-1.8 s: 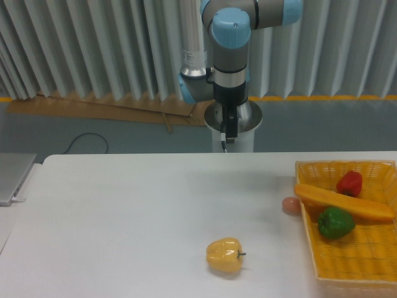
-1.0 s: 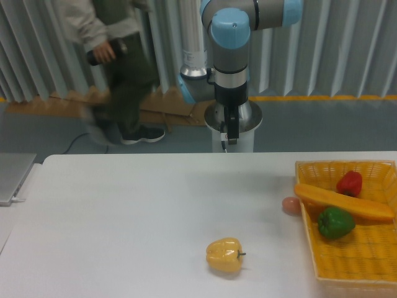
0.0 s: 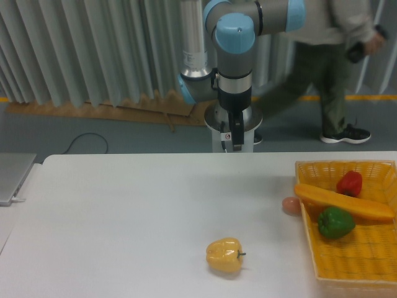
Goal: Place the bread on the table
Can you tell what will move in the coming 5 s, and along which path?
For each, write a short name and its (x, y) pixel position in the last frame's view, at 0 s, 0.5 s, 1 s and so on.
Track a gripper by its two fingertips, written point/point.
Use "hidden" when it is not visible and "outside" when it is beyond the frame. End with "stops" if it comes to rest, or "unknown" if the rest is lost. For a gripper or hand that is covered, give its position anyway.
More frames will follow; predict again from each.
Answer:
gripper: (237, 149)/(233, 126) (242, 155)/(238, 133) (249, 158)/(243, 136) (256, 159)/(249, 136) (288, 162)/(282, 139) (316, 176)/(309, 151) (330, 193)/(328, 168) (334, 206)/(331, 180) (331, 215)/(328, 189) (323, 206)/(323, 181) (330, 205)/(329, 181)

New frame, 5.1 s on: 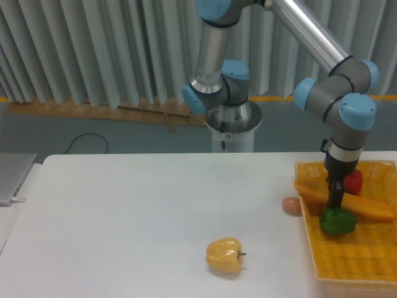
long baguette bread: (345, 201) (345, 202) (345, 203) (346, 203) (346, 203) (346, 206) (345, 205) (340, 199) (318, 183) (285, 165) (252, 160)
green bell pepper: (337, 220) (340, 222) (342, 223) (343, 223) (343, 224) (347, 227) stops
gripper: (331, 205)/(331, 181) (335, 217)/(334, 192) (338, 209)/(336, 184) (327, 204)/(325, 181) (326, 210)/(325, 186) (328, 215)/(327, 194) (330, 209)/(329, 199) (325, 200)/(324, 191) (304, 181)/(302, 173) (272, 164)/(270, 155) (233, 159)/(230, 150)

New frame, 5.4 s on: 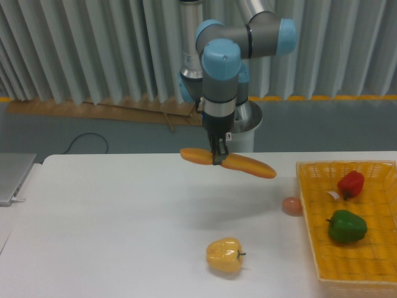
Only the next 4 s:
long baguette bread: (228, 162) (229, 180) (230, 197) (231, 211) (233, 215) (237, 218) (234, 223) (231, 229) (230, 228)
gripper: (215, 164)/(213, 155) (215, 181)/(212, 172) (218, 205)/(216, 195) (218, 212)/(216, 203) (223, 221)/(220, 211) (226, 222)/(223, 208) (230, 224)/(222, 198) (231, 219)/(223, 194) (230, 193)/(222, 170)

